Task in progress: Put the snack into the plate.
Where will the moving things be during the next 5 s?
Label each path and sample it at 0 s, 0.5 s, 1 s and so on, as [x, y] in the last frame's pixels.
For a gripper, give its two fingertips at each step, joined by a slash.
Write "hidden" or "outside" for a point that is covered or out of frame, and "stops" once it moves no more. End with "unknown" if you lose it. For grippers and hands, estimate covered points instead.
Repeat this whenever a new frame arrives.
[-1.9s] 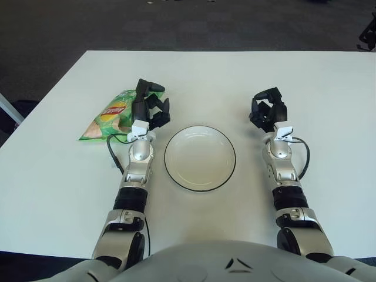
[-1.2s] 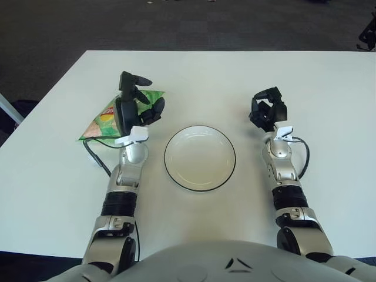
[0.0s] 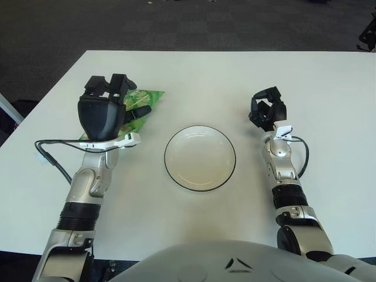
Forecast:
green Lay's chip bag: [120, 116] [120, 116] [120, 116] [120, 115] [120, 112] [122, 110] [122, 109] [123, 106] [126, 105] [129, 104] [135, 101]
left gripper: [150, 108]/[136, 88] [143, 114]/[129, 81] [144, 115]/[126, 76] [147, 115]/[129, 78] [150, 117]/[136, 84] [152, 118]/[141, 86] [151, 116]/[141, 90] [151, 115]/[140, 92] [152, 116]/[143, 93] [154, 116]/[146, 94] [160, 117]/[154, 96]

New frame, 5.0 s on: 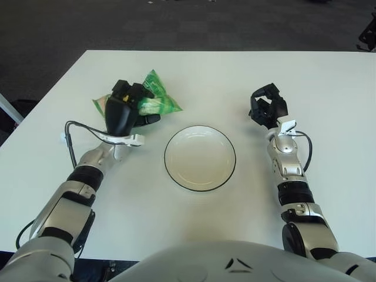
green Lay's chip bag: [135, 101] [141, 96] [154, 84] [173, 92] [191, 99] [209, 107] [200, 126] [200, 133] [201, 136] stops
left gripper: [160, 117]/[154, 96] [164, 116]/[157, 96] [176, 109]/[168, 90] [190, 119]/[184, 99] [204, 128]/[200, 107] [218, 137]/[216, 116] [202, 149]/[208, 125] [193, 154]/[215, 121] [187, 156]/[221, 118] [174, 149]/[216, 114] [159, 133]/[201, 93]

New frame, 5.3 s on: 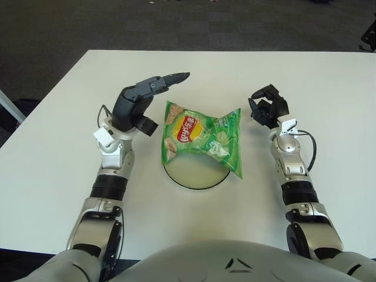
left gripper: [156, 126]/[190, 74] [175, 126]/[201, 76] [195, 126]/[211, 78] [214, 126]/[222, 80] [218, 117]/[222, 75] [222, 109]/[221, 69] [227, 100]/[221, 63] [227, 100]/[220, 62] [215, 97]/[211, 57] [177, 76]/[173, 46] [144, 65]/[133, 41]

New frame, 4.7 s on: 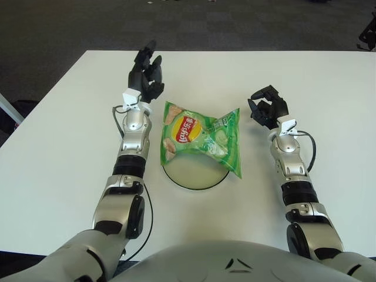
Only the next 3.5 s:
left gripper: [159, 66]/[154, 41] [134, 65]/[118, 41] [132, 78]/[120, 55] [137, 95]/[139, 76] [132, 95]/[139, 86] [132, 96]/[137, 89] [135, 97]/[140, 91] [137, 98]/[141, 91]
right gripper: [248, 100]/[251, 98] [249, 99]/[252, 98] [250, 99]/[253, 98] [252, 99]/[255, 97] [258, 95]/[260, 93] [261, 96]/[263, 94] [259, 100]/[260, 98] [259, 100]/[261, 98]

